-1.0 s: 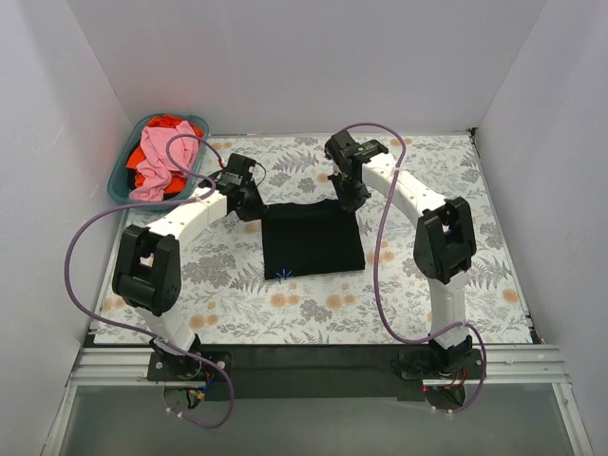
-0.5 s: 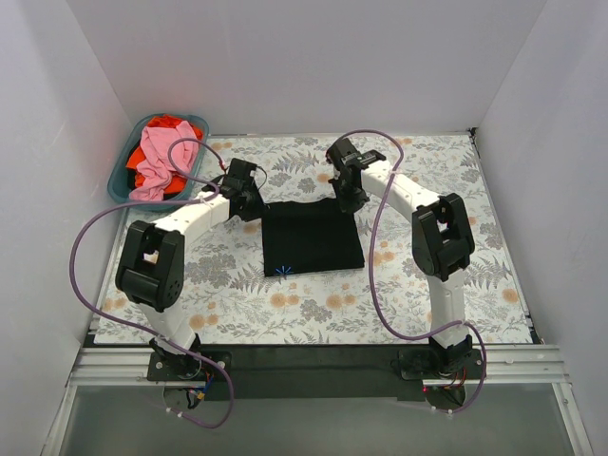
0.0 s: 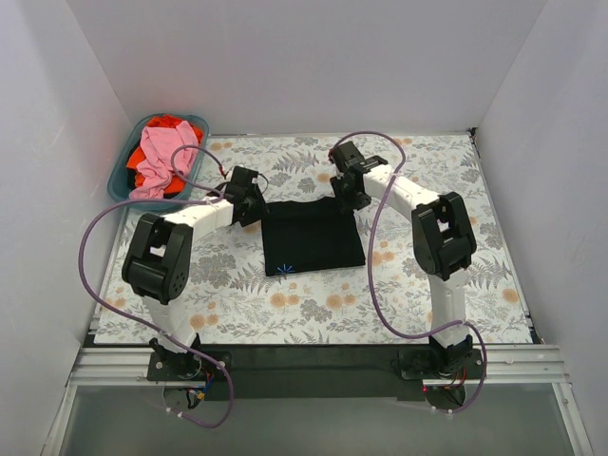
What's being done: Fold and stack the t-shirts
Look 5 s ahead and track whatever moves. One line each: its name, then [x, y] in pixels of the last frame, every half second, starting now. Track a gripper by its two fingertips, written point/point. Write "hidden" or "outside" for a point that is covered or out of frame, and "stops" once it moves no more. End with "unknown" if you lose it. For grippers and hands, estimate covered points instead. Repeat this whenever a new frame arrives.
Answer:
robot's left gripper: [255, 219]/[266, 214] [269, 215]/[278, 212] [270, 210]/[274, 207] [263, 203]/[273, 197] [268, 201]/[272, 198] [262, 197]/[270, 190] [279, 239]/[281, 237] [258, 253]/[261, 251] [227, 234]/[245, 223] [228, 239]/[250, 231] [305, 238]/[324, 249]
robot's right gripper: [346, 212]/[357, 209] [344, 206]/[352, 204] [337, 207]/[343, 206] [338, 189]/[343, 189] [333, 195]/[336, 196] [346, 187]/[350, 189] [342, 240]/[345, 241] [350, 250]/[352, 251] [290, 234]/[294, 235] [298, 230]/[304, 232] [369, 223]/[390, 229]

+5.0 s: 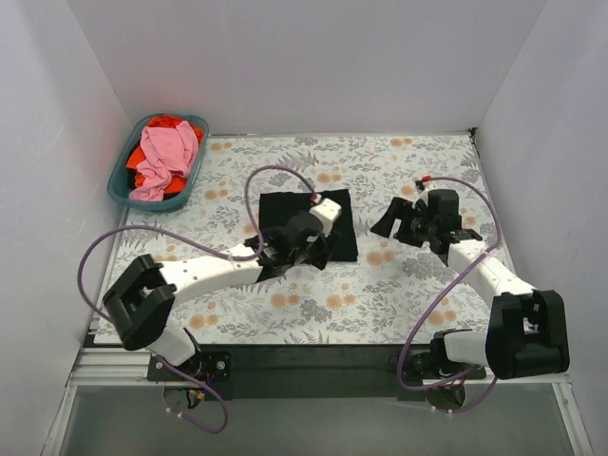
folded black t-shirt: [307, 227] [307, 226] [307, 225] [310, 227] [314, 222] [349, 186] [406, 161] [429, 156] [443, 155] [449, 155] [449, 155]
robot's left gripper: [310, 240]/[328, 251] [322, 251]/[332, 266] [329, 254]/[331, 256] [334, 254]/[335, 256] [329, 247]/[341, 259] [248, 214]/[283, 216] [217, 239]/[251, 230] [215, 239]/[249, 230] [214, 239]/[249, 230] [215, 238]/[249, 229] [203, 227]/[238, 215]
robot's right gripper: [372, 228]/[393, 234] [374, 253]/[395, 261] [366, 251]/[382, 264] [345, 236]/[359, 251] [345, 239]/[345, 239] [382, 192]/[382, 192] [439, 165]/[439, 165] [469, 161]/[469, 161] [478, 162]/[478, 162] [475, 158]/[502, 158] [469, 114]/[509, 118]

